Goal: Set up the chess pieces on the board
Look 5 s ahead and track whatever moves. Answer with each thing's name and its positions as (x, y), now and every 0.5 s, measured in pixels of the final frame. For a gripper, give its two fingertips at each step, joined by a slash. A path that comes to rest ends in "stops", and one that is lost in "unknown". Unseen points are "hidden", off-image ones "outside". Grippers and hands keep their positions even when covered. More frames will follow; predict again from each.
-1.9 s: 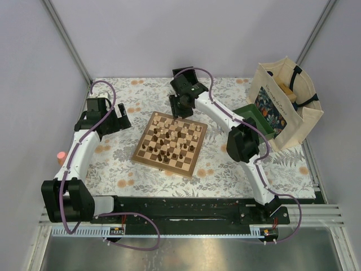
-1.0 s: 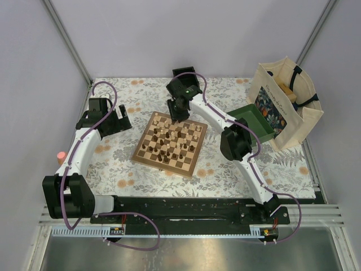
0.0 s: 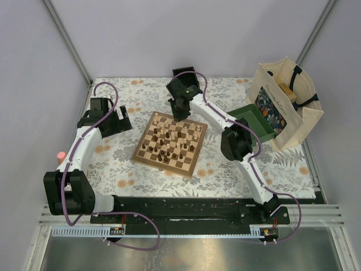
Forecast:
light chess piece: (176, 123) (184, 123) (186, 123) stops
robot's right gripper: (177, 121)/(178, 121) (185, 122)/(186, 122) (188, 122)/(190, 121) (187, 122)/(189, 121) (183, 117)/(188, 117) (171, 124)/(179, 122) (168, 131)/(175, 128) (168, 131)/(175, 129) (169, 134)/(175, 132) stops

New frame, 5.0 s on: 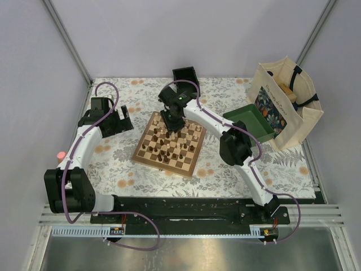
tall light chess piece: (173, 135) (173, 135) (176, 130) (181, 121) (180, 120) (180, 121) (180, 121) (180, 121) (180, 121) (180, 121) hidden
robot's right gripper: (169, 134)/(174, 132) (171, 135)/(174, 134) (173, 129)/(175, 128) (181, 116)/(184, 116) (180, 120)/(182, 119) (178, 120)/(181, 120) (179, 120)/(181, 120) (179, 121)/(181, 120) (177, 121)/(183, 119) (177, 120)/(187, 117) (174, 144)/(184, 140)

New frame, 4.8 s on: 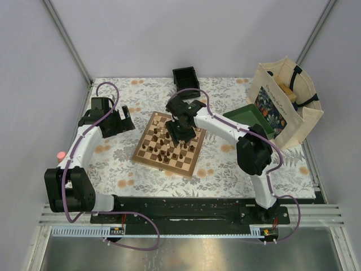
tall light chess piece: (178, 145) (178, 145) (178, 145) (178, 145) (178, 145) (178, 145) (177, 138) (176, 124) (175, 119) stops
robot's right gripper: (175, 146)/(185, 142) (174, 144)/(182, 141) (175, 144)/(180, 141) (175, 144)/(181, 142) (176, 144)/(180, 143) (177, 145)/(180, 144) (175, 138)/(178, 137) (169, 115)/(171, 114) (172, 114)/(174, 114) (172, 119)/(174, 118) (172, 119)/(175, 118)

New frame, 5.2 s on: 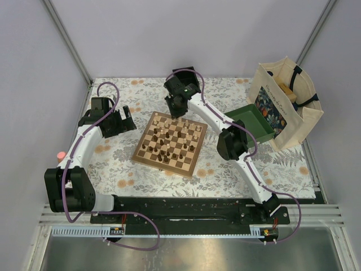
wooden chessboard: (170, 144) (170, 144) (170, 144) (170, 144) (170, 144) (170, 144) (170, 144) (170, 144) (175, 145) (178, 145) (178, 145)
robot's left gripper: (119, 133)/(136, 127) (119, 133)/(136, 127) (119, 133)/(136, 127) (119, 133)/(136, 127) (119, 133)/(136, 127) (125, 141)/(140, 133) (133, 143)/(135, 141) (135, 146)/(137, 145) (140, 154)/(142, 153) (141, 163)/(144, 161) (131, 114)/(148, 109)
robot's right gripper: (173, 118)/(175, 118) (173, 119)/(175, 118) (172, 119)/(177, 118) (170, 119)/(175, 118) (168, 113)/(174, 111) (194, 125)/(200, 124) (203, 153)/(204, 153) (205, 156)/(205, 156) (207, 155)/(207, 155) (212, 153)/(212, 153) (210, 134)/(218, 135)

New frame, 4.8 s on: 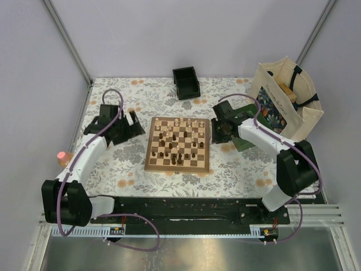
light chess piece: (168, 133) (168, 133) (168, 133) (168, 133) (168, 133) (168, 133) (168, 133) (168, 133) (168, 133) (168, 129) (171, 114)
robot's left gripper: (128, 139)/(145, 132) (154, 109)/(165, 108) (165, 120)/(173, 120) (163, 123)/(170, 124) (165, 126)/(171, 127) (165, 129)/(170, 129) (167, 129)/(170, 129) (167, 129)/(171, 129) (167, 130)/(170, 131) (168, 126)/(170, 127) (170, 111)/(172, 111)
robot's right gripper: (213, 142)/(216, 142) (209, 133)/(218, 133) (208, 132)/(216, 133) (208, 133)/(215, 134) stops

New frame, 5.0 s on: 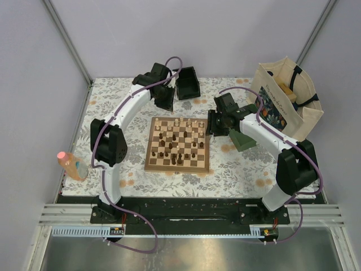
light chess piece: (171, 113) (170, 120) (170, 122) (170, 122) (170, 123) (170, 123) (170, 123) hidden (170, 123) stops
light chess piece: (170, 128) (170, 128) (170, 128) (170, 128) (170, 128) (170, 128) (170, 128) (170, 128) (170, 128) (168, 128) (164, 121)
robot's left gripper: (170, 110)/(172, 110) (168, 117)/(170, 117) (168, 117)/(170, 118) (169, 120)/(171, 120) (166, 119)/(174, 121) (165, 120)/(172, 121) (167, 122)/(172, 123) (166, 125)/(171, 125) (168, 125)/(170, 125) (166, 126)/(167, 126) (162, 119)/(164, 119)

